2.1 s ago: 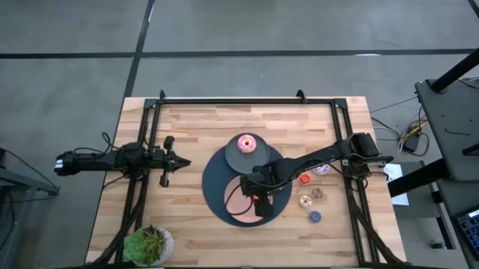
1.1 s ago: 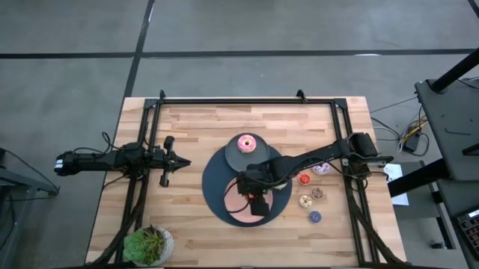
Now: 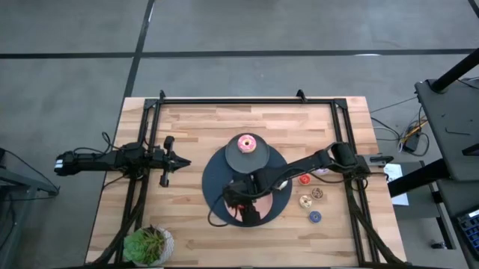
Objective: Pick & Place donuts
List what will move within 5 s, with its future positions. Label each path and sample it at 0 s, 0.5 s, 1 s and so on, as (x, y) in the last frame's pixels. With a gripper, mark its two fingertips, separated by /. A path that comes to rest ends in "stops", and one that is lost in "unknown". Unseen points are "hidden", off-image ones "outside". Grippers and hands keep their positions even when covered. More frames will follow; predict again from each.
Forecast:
right gripper: (237, 200)/(240, 211) (237, 202)/(240, 212) (238, 203)/(241, 214) (237, 204)/(242, 215) (237, 206)/(243, 215) (237, 206)/(243, 216) (235, 204)/(244, 218) (235, 204)/(245, 218) (245, 193)/(253, 209) (259, 179)/(264, 197) (272, 166)/(275, 185)

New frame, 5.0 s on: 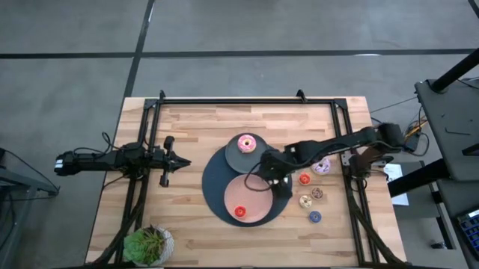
right gripper: (272, 166)/(275, 185) (295, 158)/(295, 178) (312, 153)/(308, 173) (322, 152)/(317, 173) (327, 152)/(317, 171) (329, 153)/(314, 168) (329, 154)/(312, 167) (329, 156)/(311, 168) stops

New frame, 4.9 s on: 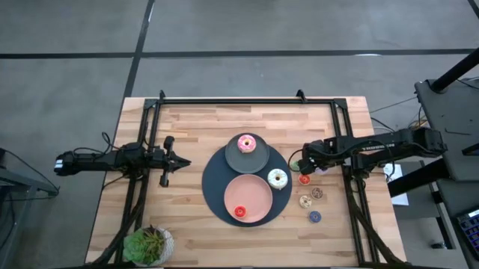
right gripper: (329, 159)/(311, 170) (329, 160)/(311, 172) (329, 161)/(311, 172) (329, 161)/(312, 171) (328, 161)/(312, 171) (326, 159)/(310, 169) (323, 156)/(308, 166) (321, 153)/(305, 163) (317, 151)/(302, 161) (294, 150)/(283, 164) (279, 150)/(269, 164)

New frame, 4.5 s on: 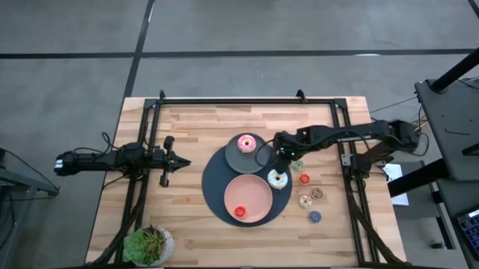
right gripper: (294, 150)/(283, 164) (279, 150)/(269, 164) (263, 150)/(255, 164) (258, 150)/(250, 165) (256, 151)/(248, 166) (256, 151)/(248, 166) (256, 150)/(248, 165) (258, 149)/(249, 163) (259, 149)/(250, 164) (259, 152)/(251, 166) (259, 151)/(251, 169)

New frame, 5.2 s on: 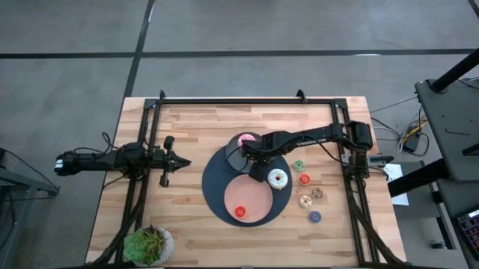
right gripper: (259, 151)/(251, 170) (259, 149)/(253, 169) (269, 146)/(265, 167) (284, 150)/(281, 171) (291, 156)/(289, 178) (291, 157)/(288, 179) (292, 159)/(285, 179) (287, 160)/(281, 181) (280, 163)/(275, 184) stops

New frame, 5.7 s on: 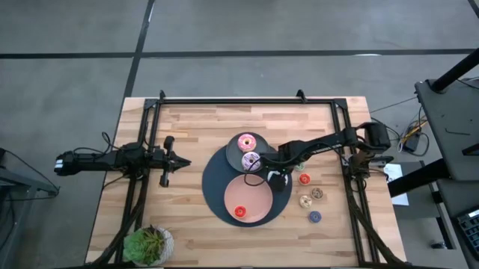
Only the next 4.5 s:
white sprinkled donut: (278, 179) (278, 179) (278, 179) (275, 173) (268, 166) (257, 160) (246, 154) (238, 151) stops
right gripper: (279, 168)/(275, 189) (279, 169)/(275, 188) (279, 170)/(275, 187) (277, 164)/(272, 181) (270, 158)/(264, 174) (260, 151)/(254, 167) (249, 146)/(242, 161) (241, 143)/(234, 158) stops

